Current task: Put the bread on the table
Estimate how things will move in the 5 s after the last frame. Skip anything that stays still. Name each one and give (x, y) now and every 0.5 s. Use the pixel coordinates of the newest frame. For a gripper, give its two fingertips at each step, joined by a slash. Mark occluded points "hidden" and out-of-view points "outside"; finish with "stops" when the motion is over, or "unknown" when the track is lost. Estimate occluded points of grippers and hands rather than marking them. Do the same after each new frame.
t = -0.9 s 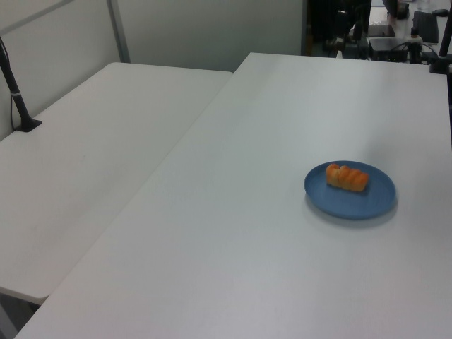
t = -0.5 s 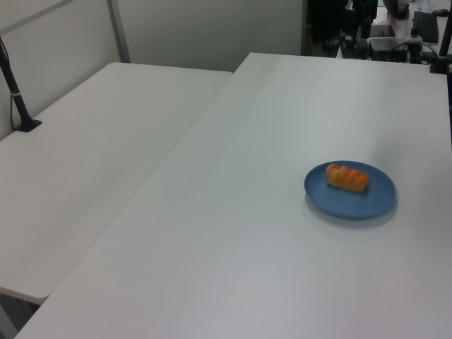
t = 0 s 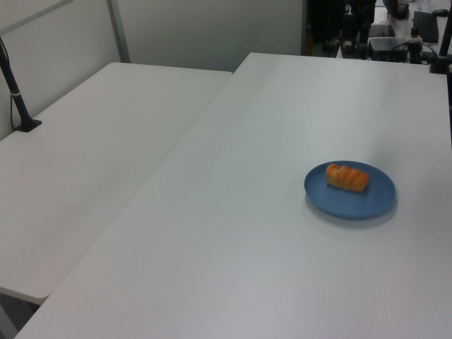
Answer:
golden bread roll: (347, 177) (347, 177) (347, 177) (347, 178) (345, 179) (345, 157) (354, 94) (365, 61) (363, 77) (361, 101) (357, 114)
gripper: (362, 43)/(349, 54) (352, 88)/(343, 101) (351, 137)/(339, 153) (352, 165)/(339, 183) (348, 178)/(341, 188) (345, 162)/(343, 165) (353, 98)/(351, 100) (364, 63)/(362, 65) (363, 81)/(361, 83) (361, 105)/(357, 109) (362, 108)/(355, 117)

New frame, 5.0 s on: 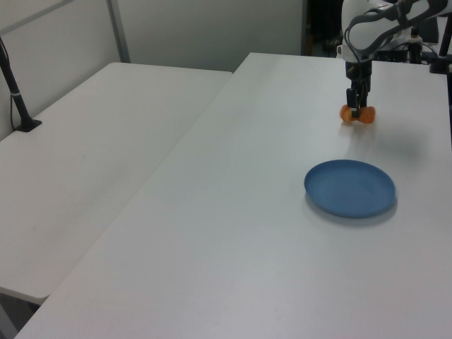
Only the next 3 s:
gripper: (362, 108)/(355, 117) (363, 105)/(354, 117) (367, 99)/(357, 111) (377, 83)/(366, 94) (375, 64)/(364, 75) (377, 25)/(367, 36) (354, 41)/(346, 53)

